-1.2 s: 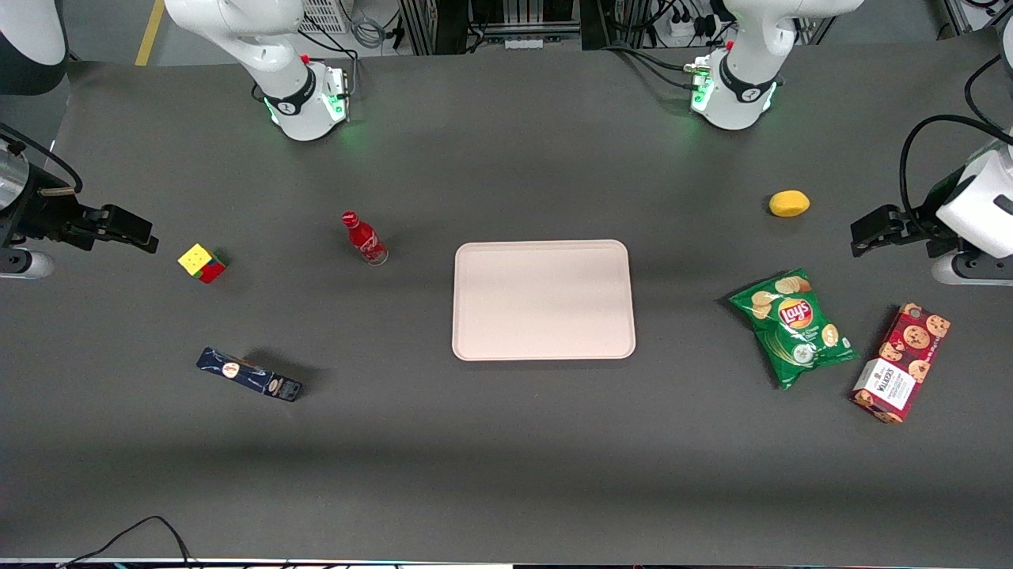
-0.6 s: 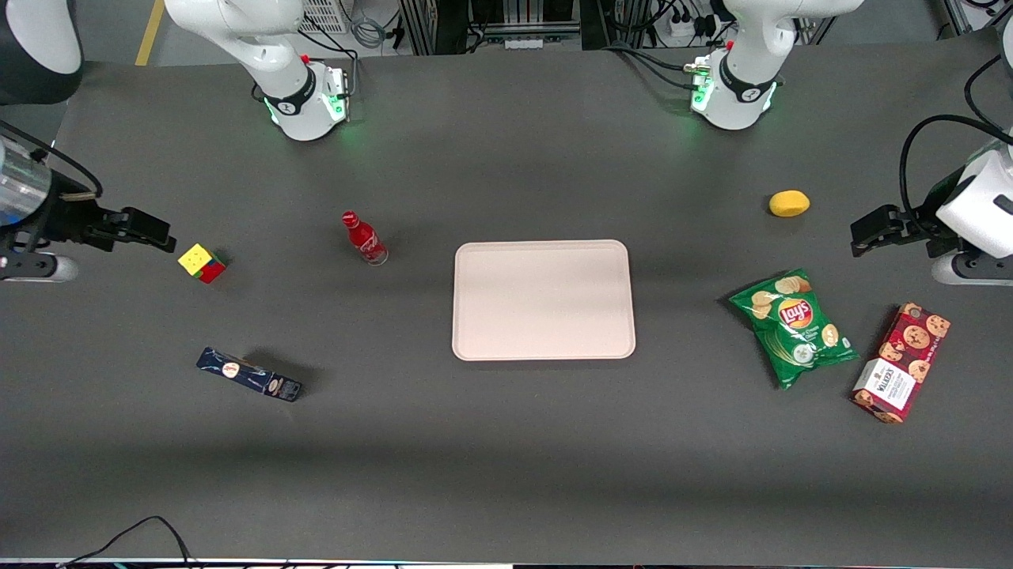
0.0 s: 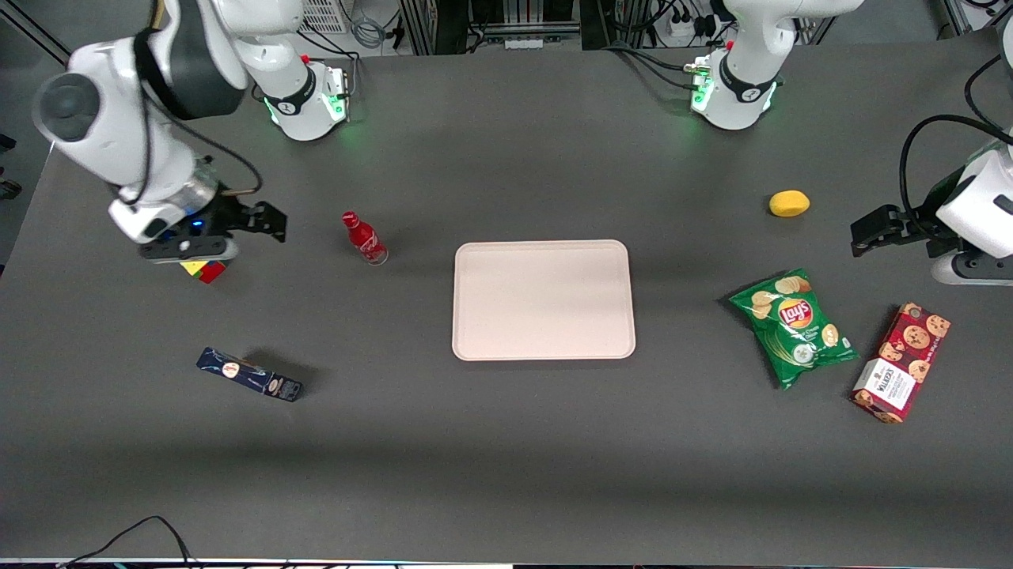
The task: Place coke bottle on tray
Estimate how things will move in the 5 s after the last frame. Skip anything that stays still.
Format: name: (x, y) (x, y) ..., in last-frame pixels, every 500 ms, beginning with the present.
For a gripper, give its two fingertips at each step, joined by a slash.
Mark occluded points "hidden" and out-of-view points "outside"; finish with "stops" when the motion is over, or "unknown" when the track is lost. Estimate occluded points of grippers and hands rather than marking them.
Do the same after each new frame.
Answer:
red coke bottle: (366, 239) (366, 239) (366, 239) (366, 239) (366, 239) (366, 239) (366, 239) (366, 239) (370, 242) (378, 243) (424, 256)
gripper: (234, 241)/(282, 238) (291, 232)/(336, 227) (324, 224)/(368, 217) (325, 224)/(368, 217) (328, 224)/(370, 217) (336, 224)/(368, 218) (342, 225)/(364, 221) (347, 225)/(361, 223) (349, 226)/(364, 224) (351, 222)/(368, 219) (400, 245)/(418, 244)

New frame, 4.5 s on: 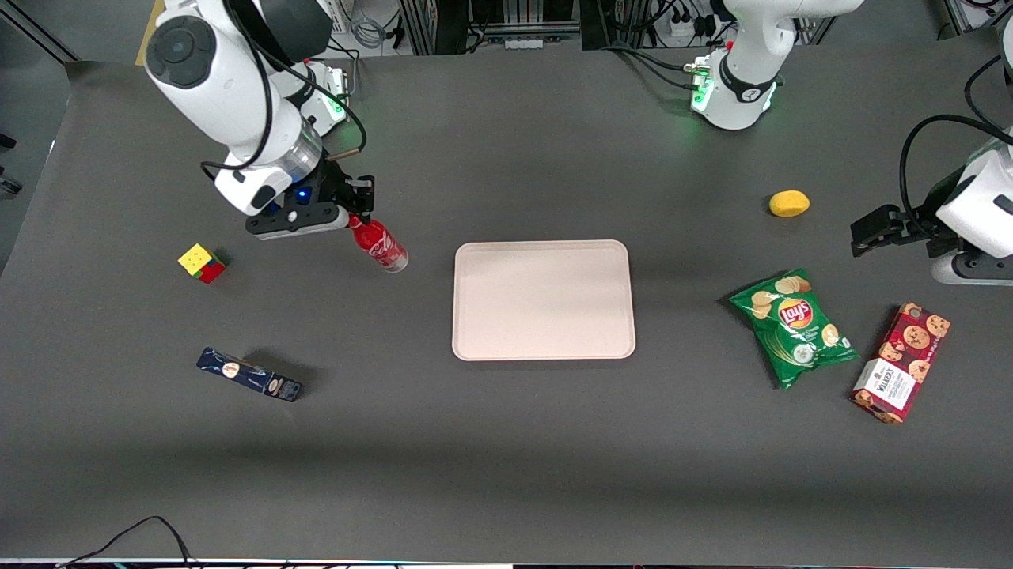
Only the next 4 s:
red coke bottle: (378, 243) (424, 256) (469, 269) (476, 291) (477, 298) stops
gripper: (351, 222)/(368, 219) (400, 245)/(418, 244) (458, 254)/(476, 255) (470, 279)/(486, 279) (469, 289)/(484, 289) (461, 289)/(491, 291) (412, 300)/(462, 308) (274, 292)/(328, 298) (163, 238)/(216, 242)

